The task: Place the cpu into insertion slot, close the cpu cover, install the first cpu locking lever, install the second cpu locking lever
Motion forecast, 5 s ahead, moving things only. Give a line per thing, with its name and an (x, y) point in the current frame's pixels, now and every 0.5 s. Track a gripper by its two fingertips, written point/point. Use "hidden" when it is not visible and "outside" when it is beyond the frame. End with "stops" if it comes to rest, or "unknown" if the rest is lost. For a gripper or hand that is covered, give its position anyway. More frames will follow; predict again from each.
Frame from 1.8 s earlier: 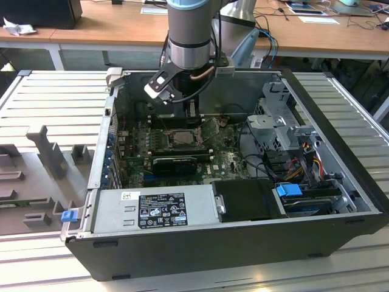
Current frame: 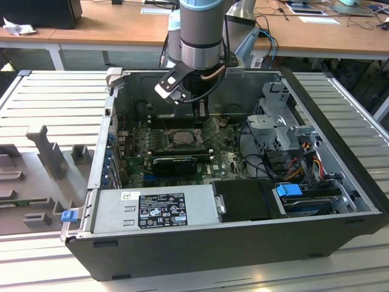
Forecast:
gripper: (198, 128)/(198, 128) (199, 128)/(199, 128) (201, 128)/(201, 128) (203, 128)/(203, 128) (204, 128)/(204, 128) (205, 127)/(205, 127) stops

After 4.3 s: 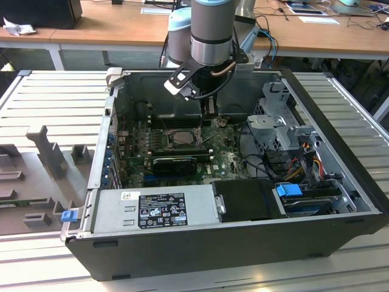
gripper: (206, 126)/(206, 125) (206, 126)/(206, 125) (207, 125)/(207, 125) (207, 125)/(207, 125) (208, 125)/(208, 125) (208, 125)/(208, 125) (211, 125)/(211, 125) (212, 123)/(212, 123) (214, 121)/(214, 121) (218, 121)/(218, 121) (221, 121)/(221, 121)

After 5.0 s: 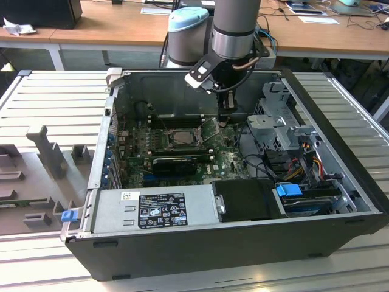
gripper: (221, 121)/(221, 121) (225, 121)/(225, 121) (227, 122)/(227, 122) (227, 125)/(227, 125) (224, 126)/(224, 126) (222, 126)/(222, 126) (220, 126)/(220, 126) (218, 126)/(218, 126) stops

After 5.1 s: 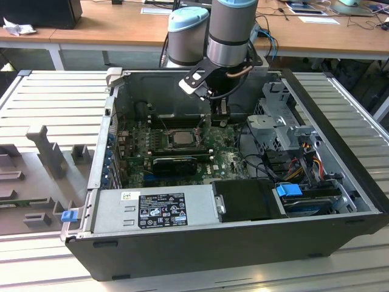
metal CPU socket cover: (204, 127) (203, 127) (203, 127) (202, 127) (202, 127) (201, 127) (200, 126) (198, 126) (197, 126) (195, 127) (192, 130)
gripper: (215, 126)/(215, 126) (214, 126)/(214, 126) (213, 126)/(213, 126) (213, 126)/(212, 126) (212, 126)/(212, 126) (211, 126)/(211, 126) (208, 126)/(208, 126) (206, 126)/(206, 126) (205, 126)/(205, 126) (204, 126)/(204, 126) (200, 126)/(200, 126)

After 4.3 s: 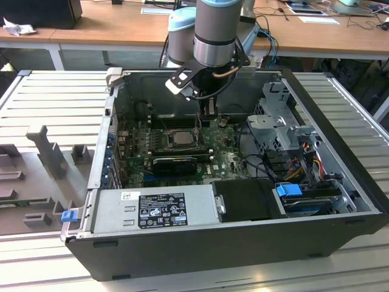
metal CPU socket cover: (197, 126) (193, 129) (190, 132) (186, 136) stops
gripper: (204, 126)/(204, 126) (202, 126)/(202, 126) (198, 128)/(198, 127) (194, 130)/(194, 130) (188, 130)/(188, 130) (184, 131)/(184, 130) (184, 130)/(184, 130) (184, 128)/(184, 128) stops

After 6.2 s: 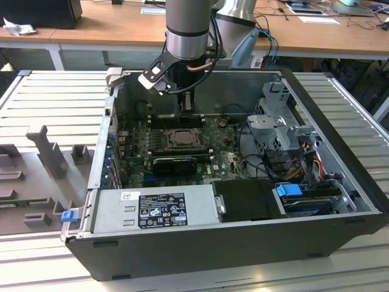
gripper: (184, 123)/(184, 123) (184, 122)/(184, 122) (184, 121)/(184, 121) (184, 120)/(184, 120) (184, 119)/(184, 119) (184, 117)/(184, 117) (185, 116)/(184, 115) (185, 114)/(185, 114) (185, 110)/(185, 110) stops

